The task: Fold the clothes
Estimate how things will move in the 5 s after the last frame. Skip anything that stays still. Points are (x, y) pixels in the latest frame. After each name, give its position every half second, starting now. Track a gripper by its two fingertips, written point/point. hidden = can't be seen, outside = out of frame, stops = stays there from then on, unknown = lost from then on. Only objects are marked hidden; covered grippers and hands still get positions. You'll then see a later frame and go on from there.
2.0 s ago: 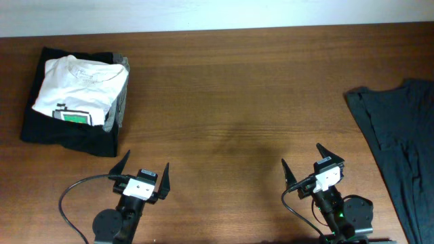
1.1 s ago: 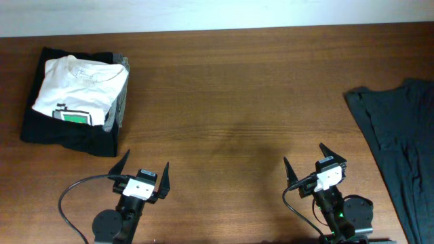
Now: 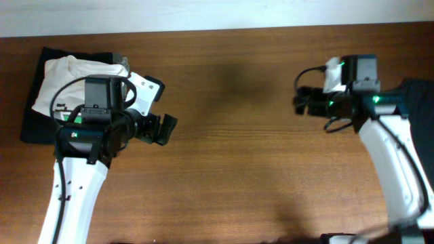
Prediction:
dark green t-shirt: (410, 146) (410, 146) (343, 142) (343, 142) (343, 142) (343, 142) (252, 130) (244, 129) (252, 117) (252, 117) (249, 127)
robot's left gripper: (140, 107)/(173, 122) (148, 107)/(180, 122) (148, 105)/(180, 119) (182, 87)/(210, 104) (248, 85)/(264, 99) (253, 101)/(253, 101) (148, 113)/(148, 113) (123, 103)/(149, 102) (125, 105)/(157, 103) (144, 120)/(161, 118) (160, 128)/(167, 127)
robot's right gripper: (289, 104)/(321, 106) (352, 97)/(376, 113) (221, 98)/(225, 98) (272, 69)/(293, 71) (334, 73)/(359, 85) (337, 80)/(363, 92) (328, 105)/(353, 117) (322, 141)/(327, 144) (333, 81)/(347, 90) (326, 92)/(343, 104) (320, 132)/(337, 143)

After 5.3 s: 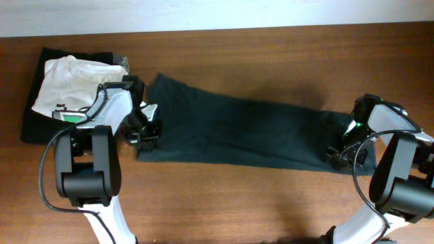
dark green t-shirt: (247, 132) (245, 134) (245, 134) (245, 134) (245, 134) (245, 134) (245, 134) (255, 133) (263, 127) (261, 122) (262, 121)
robot's left gripper: (157, 146)/(157, 146) (148, 131)/(160, 128) (137, 136)/(160, 136) (149, 148)/(150, 148) (144, 120)/(144, 120) (146, 119)/(146, 119) (146, 119)/(146, 119) (147, 117)/(147, 117) (142, 16)/(149, 16) (146, 91)/(162, 88) (159, 149)/(171, 146)
robot's right gripper: (325, 161)/(335, 168) (330, 150)/(349, 161) (328, 144)/(352, 159) (328, 144)/(352, 159) (350, 142)/(367, 163) (340, 158)/(355, 175) (342, 168)/(349, 177) (364, 146)/(364, 146) (390, 36)/(398, 48) (362, 110)/(382, 131) (355, 157)/(371, 178)

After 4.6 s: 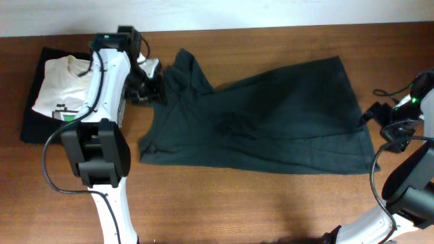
dark green t-shirt: (262, 121) (262, 121) (266, 127) (270, 133) (274, 138) stops
robot's left gripper: (153, 106)/(167, 105) (164, 153)/(165, 153) (138, 167)/(146, 167) (163, 116)/(167, 115) (166, 103)/(182, 103) (171, 100)/(183, 101) (166, 113)/(186, 115) (177, 112)/(196, 118) (187, 112)/(205, 118) (199, 115)/(202, 116) (193, 108)/(202, 112)
robot's right gripper: (358, 128)/(380, 149) (362, 165)/(366, 170) (392, 159)/(409, 179) (334, 92)/(335, 93) (362, 107)/(366, 111) (273, 64)/(284, 67) (238, 89)/(255, 89) (359, 85)/(380, 101) (357, 118)/(376, 135) stops

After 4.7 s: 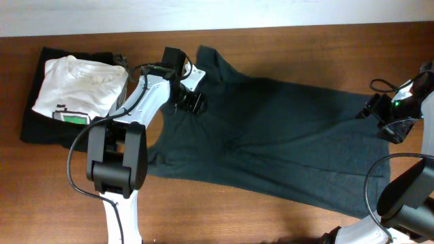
robot's left gripper: (192, 104)/(206, 109) (197, 112)/(200, 113) (198, 110)/(198, 110) (194, 91)/(194, 91) stops
robot's right gripper: (357, 117)/(377, 134) (357, 116)/(377, 134) (357, 116)/(377, 134) (380, 139)/(398, 161) (374, 170)/(389, 189) (375, 179)/(385, 192) (376, 174)/(390, 194) (373, 172)/(380, 183) (381, 175)/(390, 186) (376, 180)/(382, 188) (378, 173)/(385, 184)

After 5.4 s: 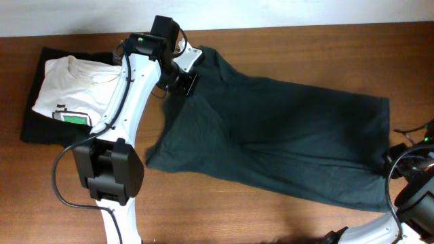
robot's left gripper: (193, 93)/(193, 93) (193, 93)/(193, 93) (193, 93)/(193, 93) (193, 93)/(193, 93) (193, 94)/(193, 94) (192, 94)/(193, 94) (192, 95)/(193, 95) (187, 93)/(196, 96) (192, 117)/(194, 118) (192, 103)/(192, 103) (188, 96)/(203, 101)
robot's right gripper: (382, 177)/(382, 177) (378, 172)/(383, 179) (376, 174)/(379, 179) (374, 175)/(374, 175) (379, 167)/(383, 172) (373, 168)/(379, 179) (373, 177)/(374, 177) (380, 152)/(380, 152) (378, 150)/(378, 150) (382, 151)/(382, 151) (386, 153)/(386, 153)

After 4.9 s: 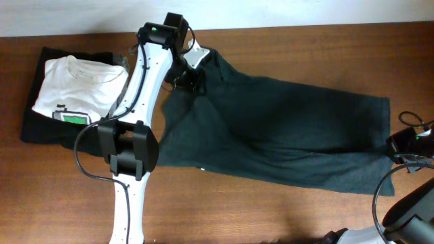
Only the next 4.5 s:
dark green t-shirt: (276, 130) (276, 129) (272, 126) (267, 123) (267, 121) (273, 123) (279, 125) stops
robot's left gripper: (196, 90)/(206, 94) (173, 103)/(189, 108) (196, 103)/(211, 109) (180, 102)/(189, 103) (173, 89)/(189, 92) (176, 92)/(193, 95) (215, 96)/(230, 105) (192, 66)/(215, 76) (202, 46)/(221, 55) (210, 54)/(210, 54)
robot's right gripper: (386, 152)/(386, 153) (389, 145)/(402, 168) (383, 148)/(387, 154) (385, 146)/(395, 166) (380, 180)/(380, 180) (401, 175)/(410, 190) (373, 137)/(382, 151) (365, 117)/(375, 129) (362, 120)/(372, 133) (361, 123)/(371, 135)

